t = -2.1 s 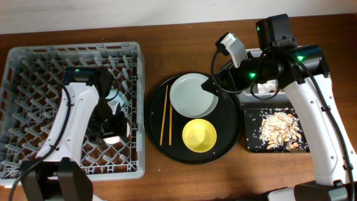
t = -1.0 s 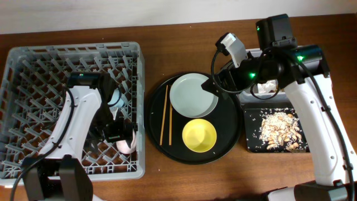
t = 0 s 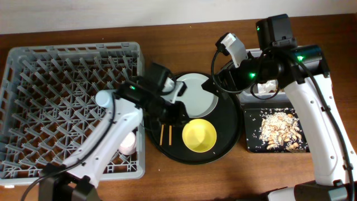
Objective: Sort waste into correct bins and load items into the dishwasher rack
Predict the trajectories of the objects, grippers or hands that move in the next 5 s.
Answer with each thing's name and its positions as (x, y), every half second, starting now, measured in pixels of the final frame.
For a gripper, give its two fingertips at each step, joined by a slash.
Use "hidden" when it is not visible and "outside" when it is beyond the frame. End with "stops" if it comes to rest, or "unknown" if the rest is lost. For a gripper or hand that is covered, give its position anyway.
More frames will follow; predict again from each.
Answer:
yellow bowl: (199, 135) (199, 135) (199, 135) (198, 135) (195, 132) (194, 132) (194, 131) (189, 118) (141, 48) (129, 52) (118, 57)
robot's left gripper: (181, 120)/(189, 121) (188, 122)/(199, 123) (204, 137)/(216, 143) (216, 144)/(222, 148) (211, 141)/(217, 145) (211, 137)/(217, 141) (206, 141)/(209, 143) (211, 122)/(211, 122) (140, 36)/(140, 36) (126, 42)/(126, 42) (109, 52)/(109, 52)
robot's right gripper: (204, 87)/(222, 71) (205, 83)/(225, 67) (304, 63)/(331, 72) (323, 67)/(350, 80) stops

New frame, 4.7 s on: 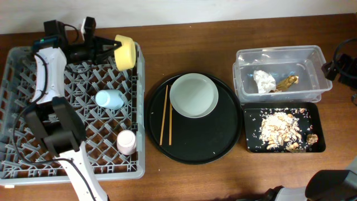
yellow bowl: (125, 53) (114, 60) (108, 64) (108, 65) (101, 69) (95, 73) (97, 73) stops
robot's left gripper: (121, 44)/(121, 44) (102, 59)/(101, 55) (67, 75)/(68, 56) (123, 48)/(123, 48) (95, 70)/(95, 70) (77, 55)/(81, 54) (92, 71)/(105, 66) (115, 56)/(123, 52) (156, 68)/(162, 69) (168, 110)/(174, 110) (163, 119)/(169, 120)

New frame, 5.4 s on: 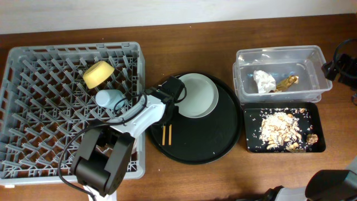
wooden chopstick: (165, 115) (135, 97) (125, 92) (128, 96) (131, 99) (131, 100) (131, 100) (131, 100) (131, 100) (131, 100) hidden
wooden chopstick: (171, 116) (171, 116) (171, 116) (171, 116) (171, 116) (171, 115) (170, 115) (153, 103) (134, 85) (128, 91) hidden
robot's left gripper: (165, 121)/(165, 121) (148, 97)/(148, 97) (125, 99)/(126, 99) (124, 100)/(135, 99) (164, 114)/(172, 115) (170, 121)/(176, 121) (170, 123)/(170, 123) (162, 96)/(162, 96) (133, 97)/(133, 97) (127, 97)/(130, 97) (137, 90)/(145, 90)

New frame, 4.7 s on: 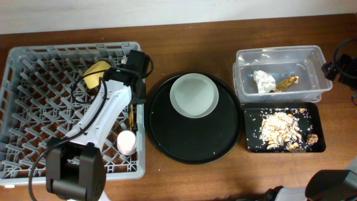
pale grey plate: (194, 95) (194, 95) (194, 95) (194, 95) (180, 76) (163, 67) (145, 68) (128, 69) (121, 71) (123, 72) (125, 73)
robot's left gripper: (122, 99)/(133, 99) (171, 84)/(178, 85) (213, 101)/(223, 106) (212, 104)/(221, 109) (208, 104)/(208, 104) (129, 52)/(129, 52) (121, 49)/(121, 49) (117, 54)/(117, 54) (116, 55)/(116, 55) (127, 52)/(127, 52) (122, 51)/(122, 51)

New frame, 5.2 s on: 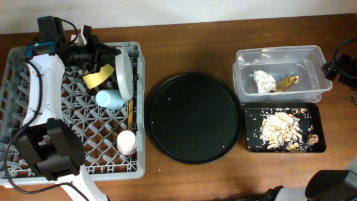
pale grey plate: (124, 74) (134, 74) (134, 74) (134, 74) (123, 75) (118, 75) stops
robot's left gripper: (120, 52)/(120, 52) (110, 63)/(118, 50) (124, 54)/(124, 54) (153, 68)/(153, 68) (97, 63)/(103, 60) (57, 61)/(93, 46) (65, 86)/(99, 69) stops
robot's right gripper: (323, 67)/(350, 80) (323, 67)/(350, 80) (323, 67)/(350, 80) (323, 67)/(350, 80) (323, 67)/(350, 80) (323, 67)/(350, 80) (304, 62)/(332, 71) (281, 115)/(335, 84) (257, 119)/(298, 108) (251, 119)/(281, 117) (252, 120)/(282, 118)

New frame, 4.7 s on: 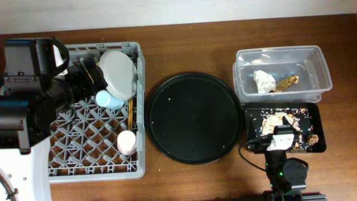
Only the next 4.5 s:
robot's left gripper: (66, 88)/(100, 71) (66, 88)/(100, 71) (62, 91)/(97, 74) (69, 154)/(100, 143) (71, 123)/(100, 122) (88, 134)/(113, 126) (91, 131)/(120, 129) stops

